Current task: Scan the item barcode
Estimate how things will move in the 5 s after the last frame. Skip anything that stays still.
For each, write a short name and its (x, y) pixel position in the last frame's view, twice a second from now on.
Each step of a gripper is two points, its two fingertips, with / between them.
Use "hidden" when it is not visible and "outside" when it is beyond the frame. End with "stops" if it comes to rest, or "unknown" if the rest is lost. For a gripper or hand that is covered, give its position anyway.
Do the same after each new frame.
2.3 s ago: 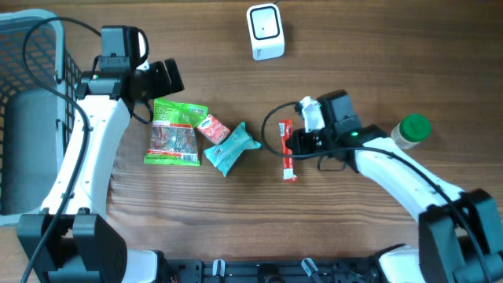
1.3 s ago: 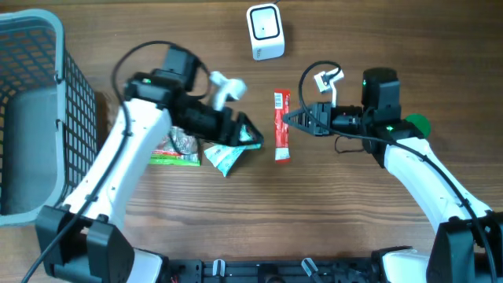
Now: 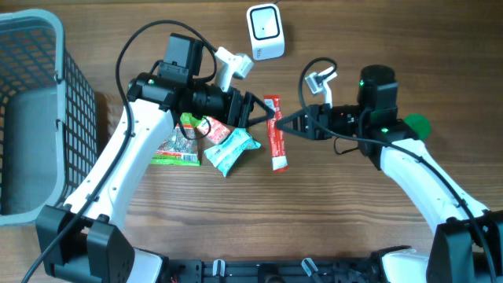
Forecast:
red stick sachet: (276, 134) (266, 137) (266, 128) (261, 125) (257, 121) stops
robot's left gripper: (254, 106)/(271, 113) (262, 107)/(270, 109) (265, 108)/(266, 109) (265, 108)/(265, 108) (259, 102)/(259, 102) (260, 103)/(260, 103) (259, 102)/(259, 102) (259, 101)/(259, 101) (257, 99)/(257, 99) stops
robot's right gripper: (276, 127)/(276, 127) (266, 127)/(266, 127) (266, 124)/(266, 124) (264, 127)/(268, 122) (265, 140)/(268, 136) (260, 141)/(262, 132) (255, 147)/(255, 139) (256, 147)/(256, 143) stops

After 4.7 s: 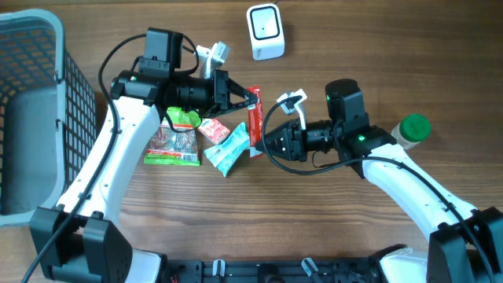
red stick sachet: (255, 122) (254, 121) (254, 121) (253, 122) (252, 123) (255, 124) (258, 127) (264, 112) (275, 71) (287, 30) (274, 21)
robot's left gripper: (255, 100)/(255, 100) (255, 101)/(255, 101) (253, 98)/(253, 98) (253, 98)/(253, 98) (253, 98)/(253, 98) (245, 101)/(258, 89) (204, 85)/(227, 67) (156, 96)/(185, 75) (151, 96)/(181, 76) stops
robot's right gripper: (257, 146)/(259, 143) (257, 145)/(258, 142) (256, 143)/(257, 141) (256, 144)/(257, 141) (256, 144)/(257, 142) (257, 145)/(257, 144) (259, 148)/(259, 148) (267, 150)/(268, 149) (280, 137)/(281, 136) (300, 60)/(301, 60) (285, 49)/(285, 48)

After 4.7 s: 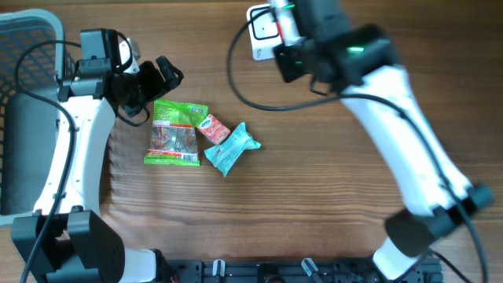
red stick sachet: (280, 22) (270, 21) (273, 27) (296, 43) (318, 59) (338, 92) (358, 131) (362, 138) (373, 143) (377, 144) (378, 143)
robot's right gripper: (289, 52)/(289, 51) (282, 40)/(282, 39) (283, 34)/(283, 34) (291, 35)/(292, 35) (307, 53)/(308, 52) (339, 109)/(340, 108) (349, 145)/(368, 146) (351, 135)/(351, 136) (356, 139)/(357, 139) (362, 121)/(369, 122) (292, 112)/(314, 115)

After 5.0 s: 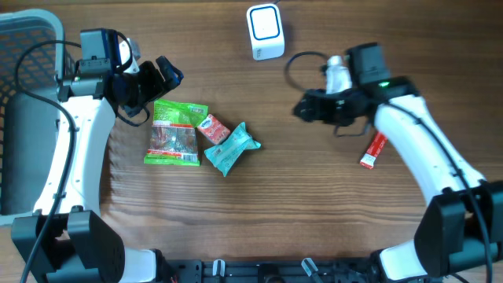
teal packet: (232, 149) (232, 149) (232, 149) (232, 149) (234, 149) (237, 149) (246, 152) (264, 153) (281, 153) stops
robot's right gripper: (292, 112)/(314, 115) (238, 137)/(254, 132) (231, 148)/(248, 143) (235, 153)/(257, 148) (248, 131)/(271, 128) (246, 131)/(263, 133) (244, 139)/(245, 140) (286, 138)/(288, 139) (291, 146)/(300, 155) (287, 138)/(294, 142) (274, 151)/(275, 151)

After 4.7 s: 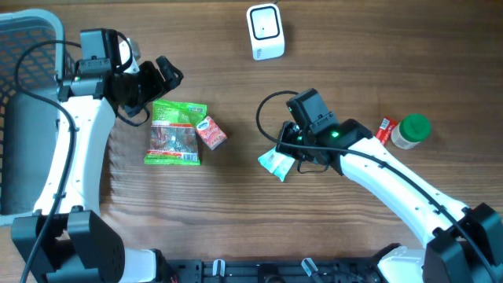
robot's left gripper: (150, 97)/(180, 76) (150, 97)/(180, 76) (150, 97)/(180, 76) (154, 94)/(183, 75) (246, 129)/(247, 128) (269, 148)/(269, 148) (274, 151)/(274, 151) (271, 152)/(271, 152) (271, 151)/(271, 151) (272, 152)/(272, 152) (262, 145)/(262, 145)
robot's right gripper: (283, 144)/(283, 145) (272, 153)/(272, 153) (268, 142)/(268, 142) (279, 144)/(280, 144) (280, 151)/(281, 151) (290, 154)/(290, 154) (288, 167)/(288, 167) (294, 169)/(294, 169) (283, 158)/(283, 158) stops

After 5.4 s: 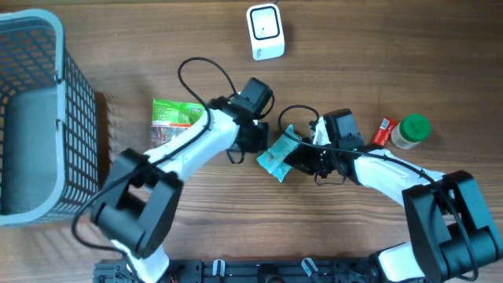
teal packet: (281, 154) (281, 154) (284, 154) (284, 155) (284, 156) (284, 157) (283, 157) (283, 157) (285, 154) (291, 140) (304, 108)
robot's left gripper: (254, 145)/(256, 145) (273, 150)/(273, 150) (263, 171)/(263, 171) (250, 147)/(250, 147) (248, 144)/(250, 143) (262, 147)/(264, 147) (265, 148)/(267, 148) (264, 151)/(266, 151) (265, 152)/(265, 152) (211, 101)/(214, 101) (125, 96)/(165, 79)
robot's right gripper: (286, 160)/(286, 160) (286, 160)/(286, 160) (286, 160)/(286, 160) (280, 158)/(290, 164) (282, 141)/(299, 145) (292, 147)/(311, 151) (286, 146)/(302, 149) (286, 149)/(299, 151) (288, 150)/(291, 150) (295, 131)/(299, 131) (315, 105)/(319, 104)

